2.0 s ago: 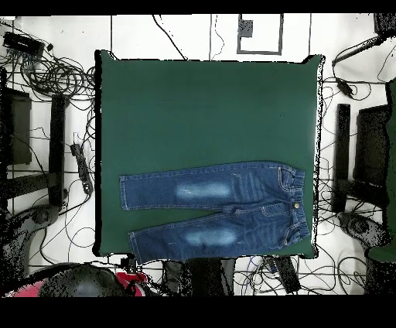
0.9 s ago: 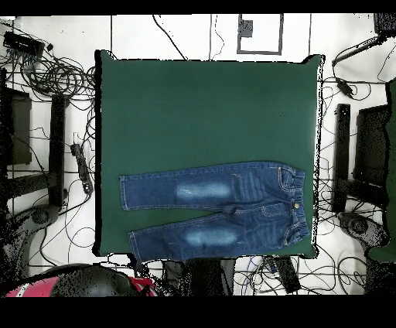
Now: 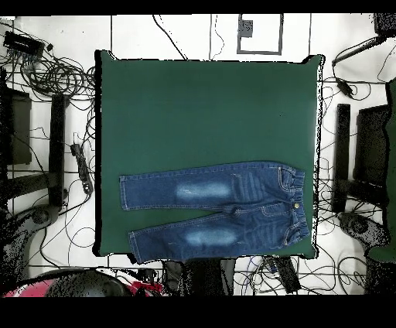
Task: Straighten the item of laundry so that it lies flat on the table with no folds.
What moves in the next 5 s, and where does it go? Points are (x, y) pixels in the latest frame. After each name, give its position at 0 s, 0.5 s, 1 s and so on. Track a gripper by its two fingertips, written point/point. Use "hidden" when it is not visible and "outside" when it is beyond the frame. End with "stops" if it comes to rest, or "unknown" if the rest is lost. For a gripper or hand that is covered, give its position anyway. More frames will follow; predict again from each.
gripper: (149, 269)/(149, 269) (156, 281)/(156, 281) (159, 285)/(159, 285) (150, 289)/(150, 289) (128, 281)/(128, 281) (114, 263)/(114, 263) (118, 255)/(118, 255) (122, 248)/(122, 248) (123, 247)/(123, 247) stops

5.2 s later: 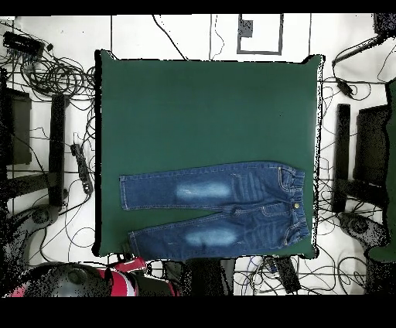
gripper: (125, 245)/(125, 245) (124, 245)/(124, 245) (124, 244)/(124, 244) (123, 244)/(123, 244) (123, 244)/(123, 244) (122, 245)/(122, 245) (122, 246)/(122, 246) (122, 246)/(122, 246) (121, 246)/(121, 246) (118, 250)/(118, 250) (113, 257)/(113, 257)

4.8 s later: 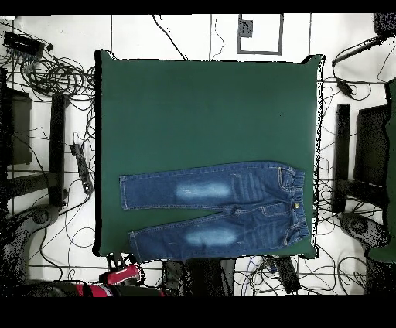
gripper: (114, 256)/(114, 256) (112, 262)/(112, 262) (111, 262)/(111, 262) (112, 261)/(112, 261) (114, 260)/(114, 260) (115, 258)/(115, 258) (114, 250)/(114, 250) (121, 242)/(121, 242) (134, 235)/(134, 235) (145, 237)/(145, 237) (143, 245)/(143, 245)

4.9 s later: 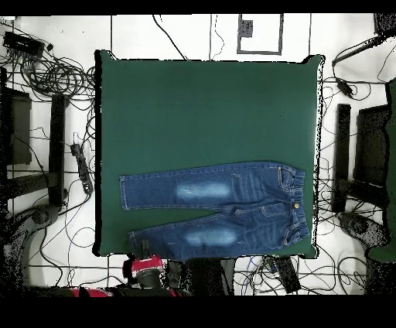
gripper: (145, 242)/(145, 242) (138, 252)/(138, 252) (137, 251)/(137, 251) (134, 251)/(134, 251) (138, 251)/(138, 251) (140, 251)/(140, 251) (134, 250)/(134, 250) (131, 250)/(131, 250) (130, 246)/(130, 246) stops

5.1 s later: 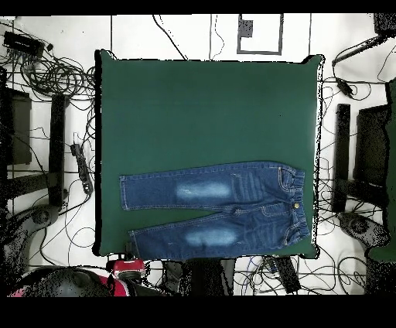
gripper: (128, 243)/(128, 243) (130, 243)/(130, 243) (130, 242)/(130, 242) (127, 243)/(127, 243) (121, 248)/(121, 248) (117, 252)/(117, 252) (115, 256)/(115, 256) (124, 256)/(124, 256) (131, 250)/(131, 250) (131, 250)/(131, 250) (135, 242)/(135, 242)

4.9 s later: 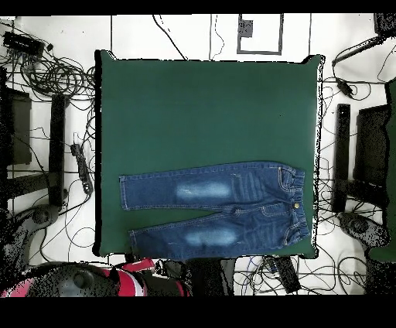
gripper: (133, 245)/(133, 245) (137, 234)/(137, 234) (138, 233)/(138, 233) (137, 232)/(137, 232) (138, 230)/(138, 230) (137, 225)/(137, 225) (136, 225)/(136, 225) (135, 226)/(135, 226) (134, 228)/(134, 228) (133, 231)/(133, 231) (132, 233)/(132, 233)

